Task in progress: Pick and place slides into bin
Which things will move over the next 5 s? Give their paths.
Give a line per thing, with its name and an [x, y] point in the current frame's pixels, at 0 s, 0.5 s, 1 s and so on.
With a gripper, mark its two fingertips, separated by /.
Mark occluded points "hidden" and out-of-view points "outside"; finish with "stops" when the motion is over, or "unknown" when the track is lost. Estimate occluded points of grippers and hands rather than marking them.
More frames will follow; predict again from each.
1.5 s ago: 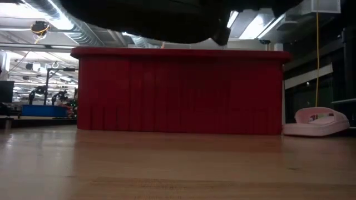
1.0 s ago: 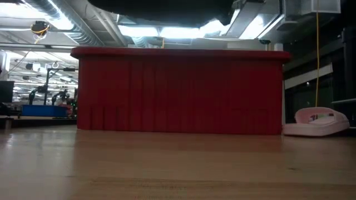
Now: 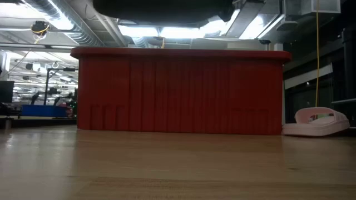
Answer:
black slide sandal: [159, 3] [159, 3] [158, 2] [155, 2] [149, 1] [142, 0] [150, 14] [158, 28] [165, 42] [166, 49] hidden
robot's left gripper: outside outside outside outside outside outside outside [158, 7]/[158, 7] [168, 33]/[168, 33] [169, 50]/[169, 50] [167, 65]/[167, 65]
robot's right gripper: outside outside outside outside outside outside outside outside [212, 13]/[212, 13] [213, 16]/[213, 16] [209, 30]/[209, 31]

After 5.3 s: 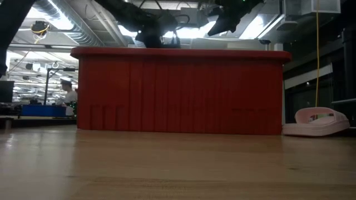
robot's left gripper: [167, 74]/[167, 74] [165, 85]/[165, 85] [161, 91]/[161, 91] [161, 91]/[161, 91] [160, 99]/[160, 99] [157, 98]/[158, 98] [157, 99]/[157, 99] [159, 100]/[159, 100] [159, 100]/[159, 100] [160, 99]/[160, 102] [159, 95]/[159, 100]

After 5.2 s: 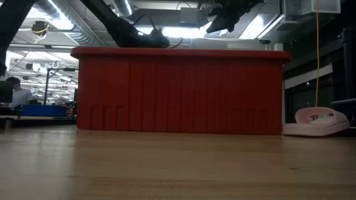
robot's left gripper: [159, 90]/[160, 94] [152, 85]/[152, 88] [159, 45]/[159, 46] [148, 13]/[148, 13] [136, 17]/[136, 17] outside outside outside outside outside outside
robot's right gripper: [206, 28]/[206, 28] [206, 27]/[206, 27] [206, 27]/[206, 27] [206, 26]/[206, 26] [195, 0]/[195, 0] outside outside outside outside outside outside

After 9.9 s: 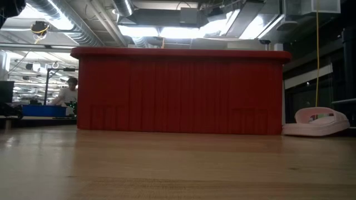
pink slide sandal: hidden hidden [38, 7] hidden [109, 0] [137, 0] [149, 0] [152, 0] stops

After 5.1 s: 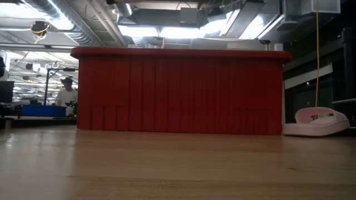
pink slide sandal: [152, 0] hidden hidden [178, 3] [189, 14] [192, 44] hidden hidden hidden hidden hidden
robot's right gripper: outside outside outside outside [192, 8]/[192, 8] [192, 48]/[193, 48] [198, 72]/[198, 72] [201, 83]/[201, 83] [202, 84]/[202, 84] [199, 89]/[199, 89] [199, 91]/[199, 91]

